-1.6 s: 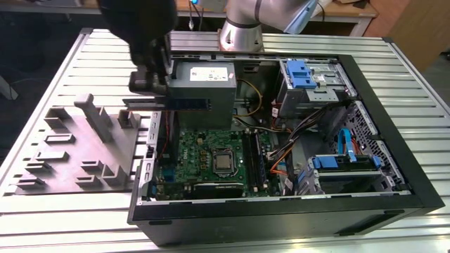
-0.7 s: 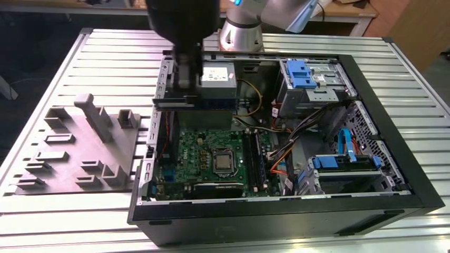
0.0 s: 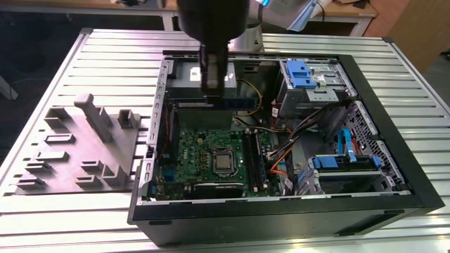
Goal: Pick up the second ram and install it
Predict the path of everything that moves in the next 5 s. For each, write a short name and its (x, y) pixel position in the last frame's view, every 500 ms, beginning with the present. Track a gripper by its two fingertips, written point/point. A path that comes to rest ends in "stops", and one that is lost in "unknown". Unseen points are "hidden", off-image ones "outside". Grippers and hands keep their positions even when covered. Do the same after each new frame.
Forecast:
blue RAM stick: (214, 104) (222, 104) (226, 104) (222, 104) (223, 104) (225, 106) (226, 109) (226, 112) (226, 115) (227, 117) (228, 119)
gripper: (215, 108)/(215, 108) (225, 107)/(225, 108) (225, 107)/(225, 108) (221, 107)/(221, 108) (221, 107)/(221, 108) (225, 108)/(225, 109) (225, 112)/(225, 112) (225, 115)/(225, 116) (225, 118)/(225, 119) (226, 120)/(226, 121) (227, 122)/(227, 123)

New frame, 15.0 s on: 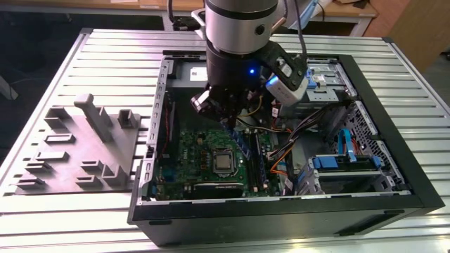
blue RAM stick: (230, 128) (230, 128) (231, 129) (231, 129) (231, 129) (231, 129) (232, 129) (237, 130) (241, 131) (245, 131) (250, 133)
gripper: (231, 130)/(230, 130) (231, 130)/(230, 131) (231, 131)/(231, 131) (232, 132)/(231, 132) (232, 132)/(231, 132) (232, 133)/(231, 133) (232, 133)/(231, 133) (235, 133)/(234, 133) (238, 133)/(237, 133) (244, 133)/(244, 133) (250, 134)/(249, 134)

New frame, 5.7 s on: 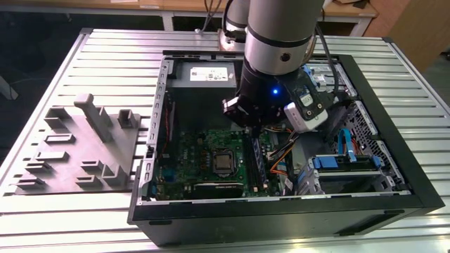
blue RAM stick: (255, 139) (255, 140) (255, 141) (255, 143) (254, 145) (253, 146) (253, 149) (252, 150) (252, 152) stops
gripper: (256, 138)/(255, 138) (256, 139)/(255, 139) (256, 140)/(255, 140) (255, 142)/(255, 142) (255, 144)/(254, 144) (255, 145)/(254, 145) (254, 147)/(254, 147) (254, 148)/(253, 148) (254, 149)/(253, 150) stops

